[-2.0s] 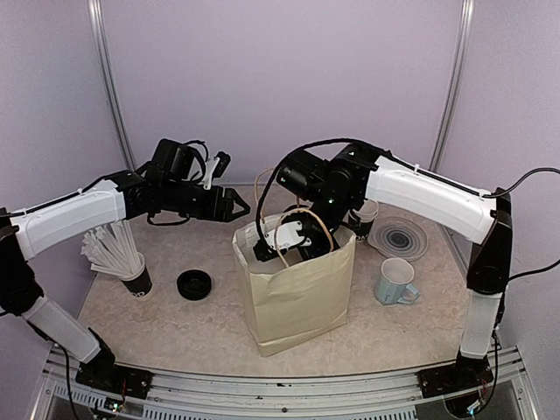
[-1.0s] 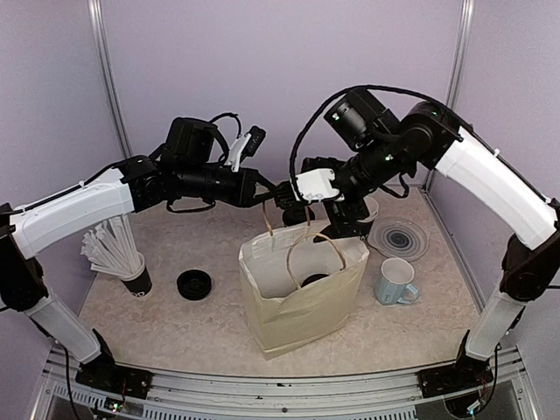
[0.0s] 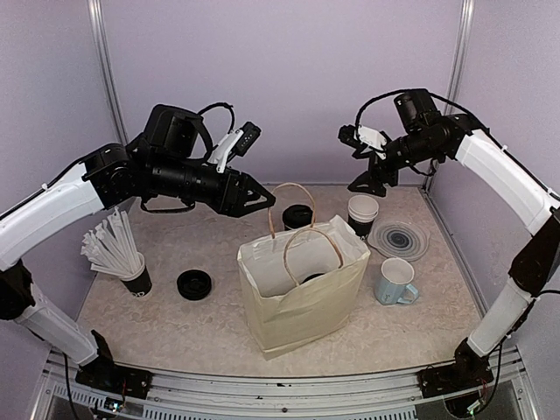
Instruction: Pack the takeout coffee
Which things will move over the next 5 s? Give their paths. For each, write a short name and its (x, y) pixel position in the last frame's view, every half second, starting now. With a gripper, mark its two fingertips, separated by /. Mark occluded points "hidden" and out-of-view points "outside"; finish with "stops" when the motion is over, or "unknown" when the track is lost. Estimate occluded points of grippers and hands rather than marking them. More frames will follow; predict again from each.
cream paper bag: (302, 287) (270, 268) (238, 249) (222, 240) (222, 240) (227, 245) (259, 277) (291, 312) (297, 319) stops
black lidded coffee cup: (314, 294) hidden hidden hidden hidden (242, 249) hidden hidden hidden hidden hidden
black lidded coffee cup: (297, 227) (297, 227) (297, 227) (297, 227) (297, 227) (301, 227) (324, 204) (349, 184) (362, 179) stops
black plastic lid: (194, 284) (192, 281) (189, 277) (188, 275) (188, 275) (188, 275) (188, 275) (188, 275) hidden (188, 275) (188, 275)
robot's left gripper: (261, 196)/(274, 201) (269, 204)/(269, 205) (223, 183)/(227, 183) (226, 188)/(230, 188) (225, 185)/(229, 186) (236, 187)/(241, 188) (285, 173)/(287, 174) (318, 173)/(319, 174) (368, 272)/(382, 305) (389, 332)/(396, 364) (385, 346)/(385, 350)
robot's right gripper: (350, 188)/(356, 157) (335, 185)/(342, 163) (314, 198)/(323, 175) (290, 220)/(298, 195) (291, 221)/(300, 199) (294, 222)/(302, 204) (323, 194)/(331, 172) (353, 183)/(365, 162) (362, 174)/(375, 154) (365, 180)/(376, 160) (365, 178)/(377, 157)

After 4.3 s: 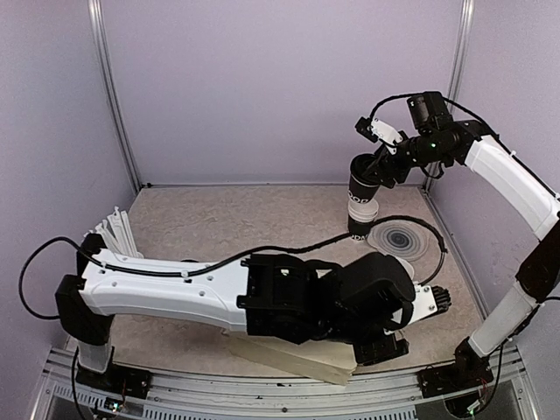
cream paper bag: (297, 319) (297, 318) (297, 317) (308, 316) (291, 302) (259, 304) (255, 302) (250, 301) (248, 298) (238, 288) (257, 265)
black lidded coffee cup: hidden hidden hidden hidden hidden (261, 302) (260, 301) (260, 300) (259, 297) (253, 286) (269, 268)
black lidded coffee cup: (364, 178) (365, 179) (365, 179) (367, 179) (368, 175) (358, 188) (355, 215) (351, 221) (347, 228) (347, 240) (339, 292)
brown cardboard cup carrier: hidden hidden hidden hidden hidden (260, 327) (258, 327) (257, 327) (256, 324) (246, 311) (257, 291)
robot's left gripper: (395, 311)/(405, 346) (383, 340)/(387, 367) (385, 340)/(385, 341) (387, 269)/(387, 270) (326, 257)/(327, 258) (265, 225)/(290, 241) (251, 235)/(288, 249) (220, 259)/(260, 268) (208, 246)/(228, 246) (223, 236)/(228, 237) (252, 213)/(252, 213)
robot's right gripper: (365, 176)/(377, 156) (366, 177)/(378, 156) (365, 177)/(377, 157) (368, 176)/(381, 156) (369, 172)/(382, 152) (363, 184)/(372, 164) (359, 210)/(365, 189) (354, 218)/(359, 196) (351, 223)/(355, 201) (353, 231)/(356, 209) (350, 297)/(340, 269)

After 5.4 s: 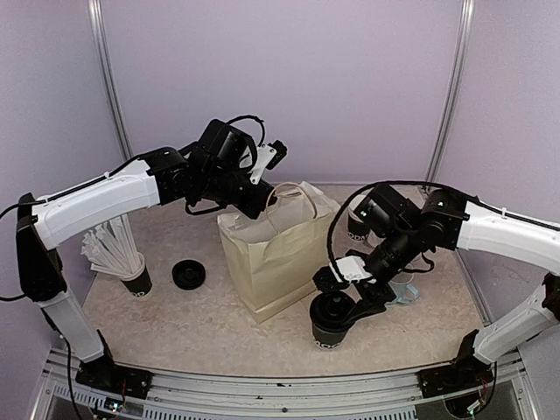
cream paper bag: (277, 252) (265, 249) (254, 247) (248, 247) (250, 252) (251, 254) (250, 252) (251, 252) (265, 251) (274, 246) (280, 236)
black lidded coffee cup: hidden hidden hidden (261, 247) (265, 256) (266, 261) (263, 260) (264, 260) (282, 259) hidden hidden
black lidded coffee cup: (331, 319) (315, 322) (300, 325) (291, 326) stops
brown cardboard cup carrier: hidden hidden hidden (243, 258) (245, 268) (246, 273) (245, 273) (245, 272) hidden hidden hidden
robot's left gripper: (274, 200)/(274, 200) (284, 178)/(299, 189) (260, 146)/(291, 167) (228, 160)/(256, 179) (243, 154)/(265, 167) (253, 165)/(274, 180) (256, 168)/(276, 183) (255, 167)/(275, 183) (257, 175)/(282, 199) (221, 149)/(252, 169) (271, 225)/(295, 267)
robot's right gripper: (342, 322)/(327, 294) (305, 332)/(290, 304) (303, 336)/(284, 300) (308, 328)/(287, 287) (332, 323)/(305, 279) (347, 230)/(325, 179) (287, 198)/(286, 177) (276, 180)/(276, 167) (271, 169)/(271, 169) (278, 162)/(278, 162) (288, 155)/(288, 155)

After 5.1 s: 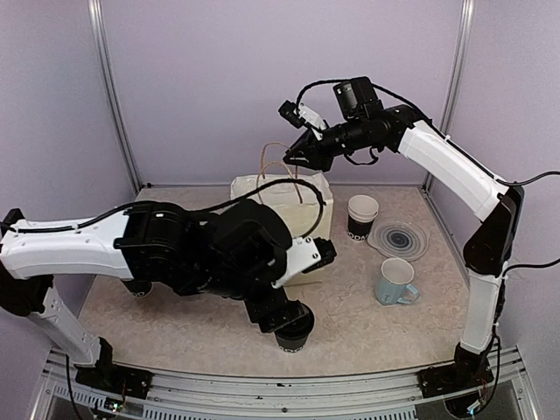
black lidded coffee cup: (291, 326) (291, 326) (291, 326) (291, 326) (292, 326) (294, 325) (295, 325) (271, 232) (245, 148) (236, 144) (266, 187)
robot's left gripper: (287, 270)/(305, 313) (288, 284)/(306, 322) (282, 298)/(298, 332) (284, 302)/(298, 333) (287, 305)/(298, 333) (287, 303)/(300, 333) (291, 305)/(302, 333) (292, 265)/(310, 300) (202, 129)/(232, 143) (206, 128)/(234, 133) (235, 184)/(260, 196)
robot's right gripper: (285, 161)/(288, 155) (311, 143)/(321, 123) (325, 148)/(334, 129) (325, 149)/(334, 131) (324, 149)/(334, 131) (324, 150)/(333, 132) (324, 152)/(333, 132) (313, 174)/(316, 154) (301, 174)/(303, 160) (291, 170)/(292, 169) (297, 171)/(297, 171)

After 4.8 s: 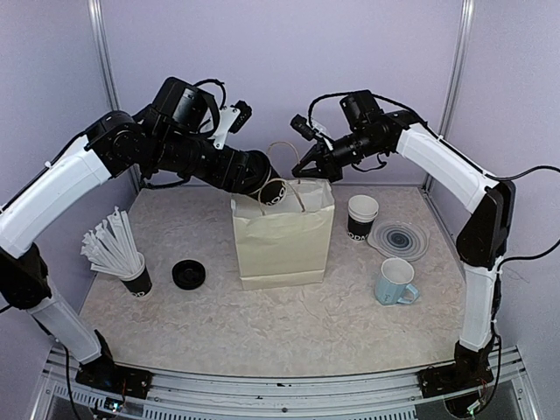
cream paper bag: (283, 234) (286, 241) (286, 254) (281, 270) (275, 285) (270, 291) (269, 291) (264, 304) (269, 291) (268, 292) (266, 295)
black lidded coffee cup: hidden (304, 251) (305, 263) (303, 284) (300, 305) (298, 308) (298, 307) (297, 315) (304, 307) (301, 310) (297, 314)
black lidded coffee cup: (263, 178) (275, 208) (273, 233) (264, 261) (255, 290) (249, 310) (255, 287) (266, 309) (285, 309) (268, 302) (251, 298)
brown cardboard cup carrier: hidden hidden (283, 266) (282, 274) (282, 283) (278, 288) (277, 286) (274, 297) (278, 292) (275, 294) (272, 297)
robot's left gripper: (233, 166)/(258, 177) (247, 196)/(272, 211) (253, 217)/(279, 241) (247, 237)/(275, 265) (240, 265)/(267, 295) (231, 280)/(257, 309) (230, 277)/(258, 304) (238, 295)/(264, 326) (268, 289)/(293, 321) (252, 290)/(280, 319) (222, 289)/(251, 314)
robot's right gripper: (294, 174)/(294, 174) (289, 184)/(289, 184) (297, 194)/(297, 194) (304, 219)/(303, 218) (317, 212)/(308, 197) (306, 237)/(307, 226) (302, 264)/(305, 255) (288, 278)/(288, 270) (271, 269)/(271, 262) (274, 274)/(275, 266) (285, 282)/(287, 274)

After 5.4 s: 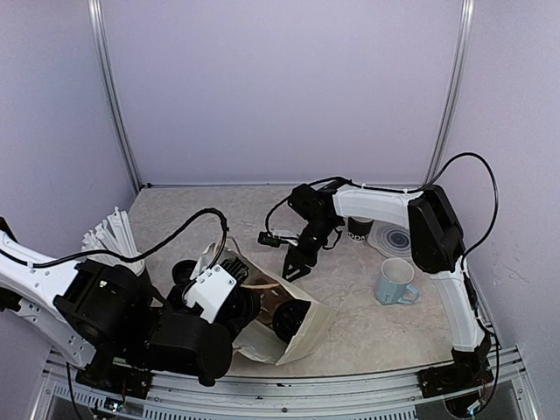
cream paper bag: (261, 306) (255, 317) (252, 320) (252, 315) (250, 320) (247, 325) (247, 326) (247, 321) (247, 318) stops
black lidded coffee cup: (292, 319) (280, 329) (277, 331) (282, 326) (281, 329) (278, 333) (275, 335) (274, 332) stops
black lidded coffee cup: (238, 306) (224, 302) (222, 299) (230, 303) (231, 313) (226, 320) (220, 319) (223, 314) (224, 312) stops
brown cardboard cup carrier: (270, 302) hidden (262, 315) (262, 314) hidden hidden hidden hidden hidden hidden hidden
robot's left gripper: (211, 295)/(241, 321) (194, 289)/(225, 306) (209, 285)/(238, 301) (218, 294)/(246, 312) (214, 306)/(242, 326) (202, 310)/(231, 330) (200, 305)/(229, 323) (207, 302)/(236, 318) (209, 300)/(238, 316) stops
robot's right gripper: (284, 283)/(287, 274) (280, 293)/(282, 285) (274, 294)/(275, 288) (274, 295)/(274, 289) (275, 292)/(276, 285) (281, 264)/(280, 252) (284, 269)/(285, 259) (279, 291)/(279, 283) (274, 290)/(273, 284) stops

